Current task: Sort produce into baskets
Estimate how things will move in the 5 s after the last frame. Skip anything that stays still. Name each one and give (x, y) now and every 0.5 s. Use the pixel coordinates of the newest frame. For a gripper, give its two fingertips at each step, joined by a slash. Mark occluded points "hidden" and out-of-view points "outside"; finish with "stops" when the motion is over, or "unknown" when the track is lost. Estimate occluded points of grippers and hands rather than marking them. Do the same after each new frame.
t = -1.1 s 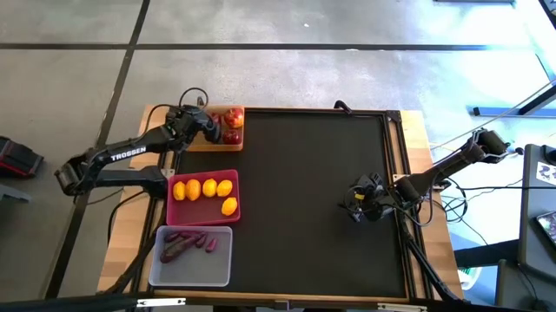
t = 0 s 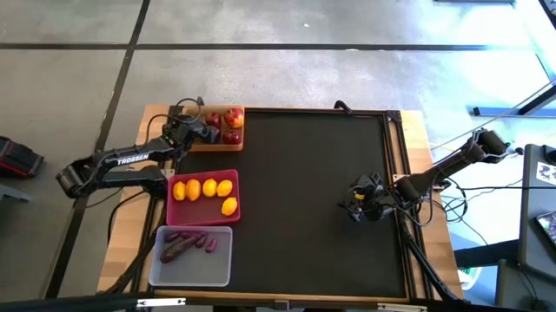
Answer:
left gripper: (214, 142)/(219, 131) (214, 143)/(220, 131) (218, 144)/(225, 128) (235, 159)/(237, 148) (242, 176)/(242, 171) (241, 183)/(241, 180) (241, 181)/(241, 178) (241, 179)/(241, 176) (241, 182)/(241, 179) (236, 185)/(236, 181) (225, 179)/(225, 177)
right gripper: (345, 194)/(338, 205) (344, 195)/(337, 206) (342, 196)/(334, 208) (333, 196)/(328, 210) (333, 197)/(331, 207) (342, 196)/(342, 202) (348, 190)/(347, 196) (350, 186)/(348, 192) (350, 191)/(350, 197) (348, 180)/(347, 185) (348, 180)/(347, 185)

